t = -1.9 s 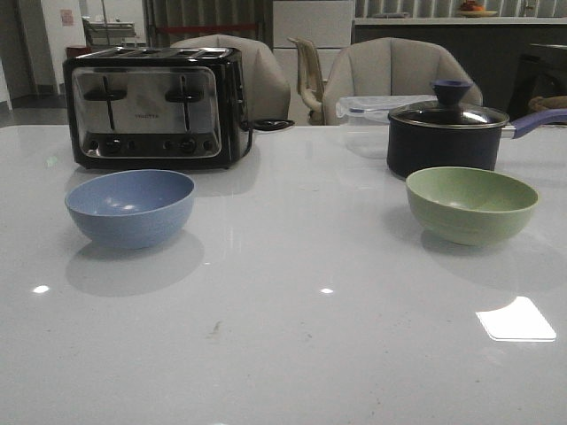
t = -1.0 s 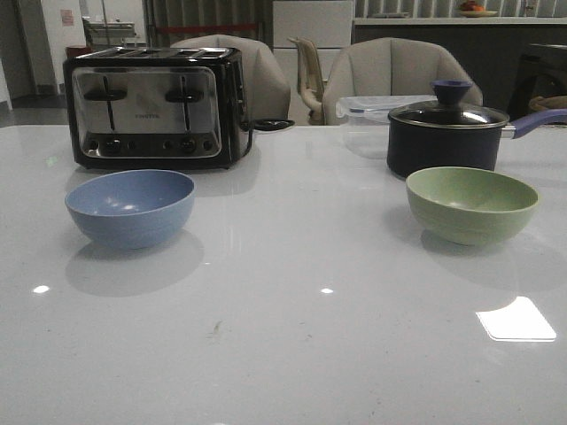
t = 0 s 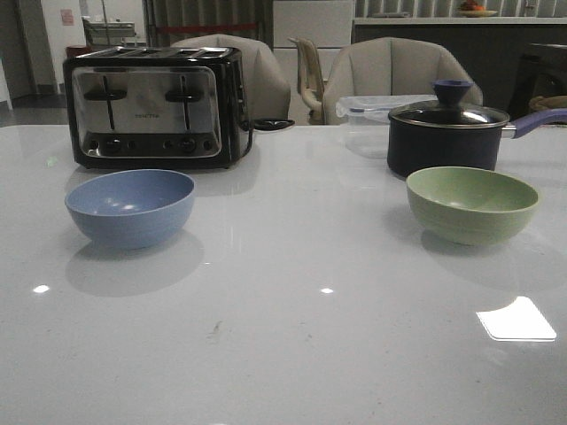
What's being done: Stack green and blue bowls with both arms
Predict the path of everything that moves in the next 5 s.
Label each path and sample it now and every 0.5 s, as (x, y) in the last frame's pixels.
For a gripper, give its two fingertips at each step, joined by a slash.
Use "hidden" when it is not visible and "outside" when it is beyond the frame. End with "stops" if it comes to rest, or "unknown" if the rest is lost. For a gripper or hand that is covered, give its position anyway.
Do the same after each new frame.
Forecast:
green bowl: (473, 205) (473, 205) (473, 205) (473, 205) (474, 206) (454, 200) (359, 171) (283, 238) (270, 263) stops
robot's right gripper: outside outside outside outside (504, 199)/(557, 206) (522, 212)/(540, 214) (430, 124)/(446, 124) (313, 234)/(328, 231) (300, 218)/(341, 211) (393, 93)/(445, 81) outside

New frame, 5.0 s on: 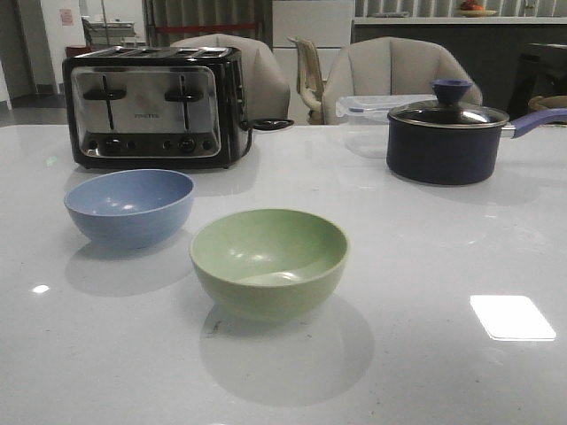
blue bowl: (129, 208) (129, 208) (129, 208) (129, 208) (124, 139) (166, 108) (243, 167) (264, 207) (266, 220) (267, 232) (268, 235)
robot's left gripper: outside outside/(5, 103) (16, 164)/(67, 171) (63, 209)/(99, 214) (73, 192)/(84, 193) (95, 70)/(107, 70) (216, 167)/(227, 168) (218, 185)/(229, 187) (221, 212)/(234, 215) (190, 130)/(225, 136) (141, 49)/(176, 59)

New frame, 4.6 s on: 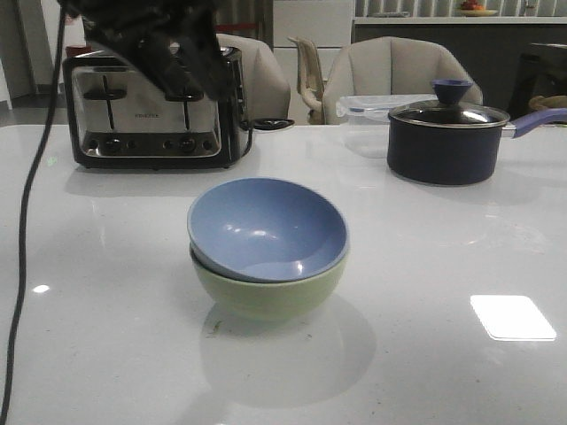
robot's left gripper: (187, 96)/(223, 101) (98, 45)/(131, 55) outside outside outside outside outside outside outside stops

